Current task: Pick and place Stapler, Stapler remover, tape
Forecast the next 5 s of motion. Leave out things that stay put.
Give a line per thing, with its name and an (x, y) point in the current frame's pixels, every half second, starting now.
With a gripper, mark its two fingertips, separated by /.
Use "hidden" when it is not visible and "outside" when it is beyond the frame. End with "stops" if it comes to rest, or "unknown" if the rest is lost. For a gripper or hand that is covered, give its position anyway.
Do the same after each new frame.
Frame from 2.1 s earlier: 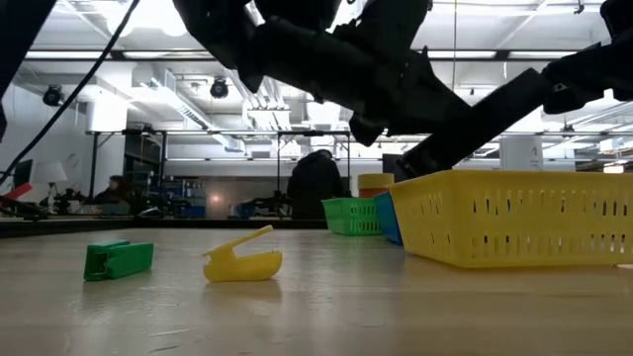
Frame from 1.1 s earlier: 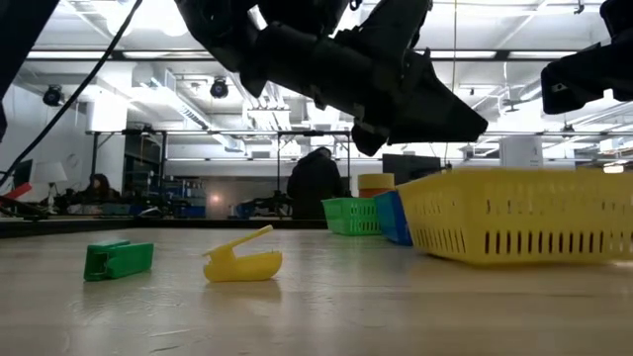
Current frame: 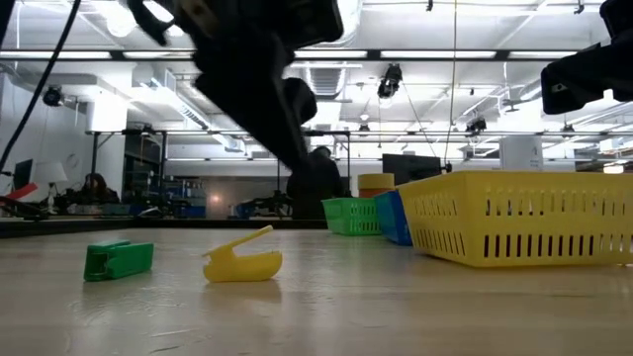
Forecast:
small yellow stapler: (242, 260) (242, 260) (242, 260) (242, 260) (259, 255) (277, 244) (344, 155) (414, 102) (460, 129) (463, 164) hidden
robot's left gripper: (306, 171)/(299, 165) (249, 214)/(238, 209) (249, 230)/(221, 210) (261, 254)/(237, 244) (271, 248)/(262, 245) (288, 238)/(280, 236) (347, 145)/(343, 139) (422, 69)/(423, 60) (462, 126)/(467, 117) (463, 155)/(469, 147) (441, 147)/(445, 135)

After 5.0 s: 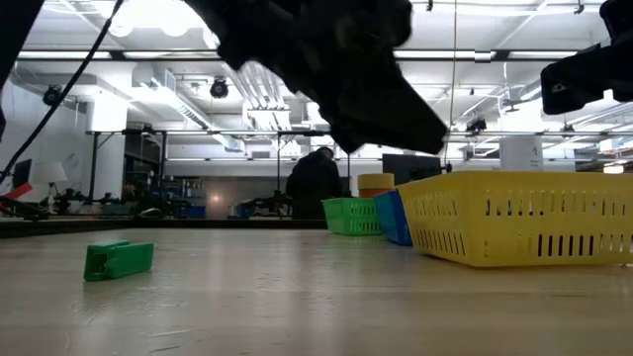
small green stapler: (119, 260) (119, 260) (134, 261) (150, 261) (126, 261) (112, 261) (112, 261) (117, 262) (111, 258) (103, 260) (105, 259)
robot's left gripper: (441, 147)/(445, 135) (263, 185)/(249, 173) (162, 246)/(144, 243) (181, 247)/(165, 242) (185, 266)/(169, 261) (151, 225)/(139, 219) (101, 241)/(75, 224) (135, 267)/(116, 247) (166, 268)/(148, 263) (122, 272)/(94, 264) (113, 279)/(95, 276)

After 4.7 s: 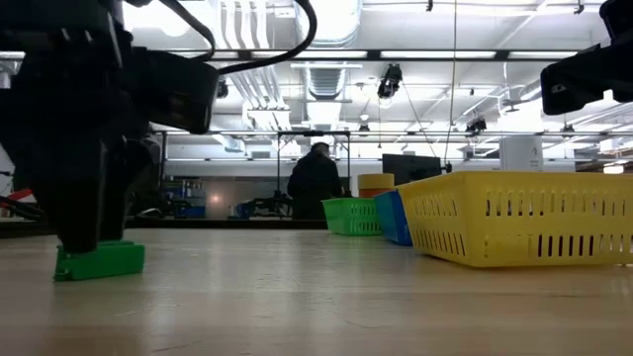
small green stapler: (100, 261) (108, 258) (144, 254) (303, 180) (425, 118) (474, 154) (480, 180) hidden hidden hidden hidden
robot's left gripper: (102, 266)/(77, 253) (119, 289)/(99, 294) (155, 274)/(146, 278) (298, 189)/(298, 187) (431, 108)/(437, 98) (471, 173)/(480, 166) (466, 177)/(486, 162) (450, 141)/(454, 135) (325, 46)/(325, 45) (209, 74)/(205, 71) (177, 93)/(173, 90)

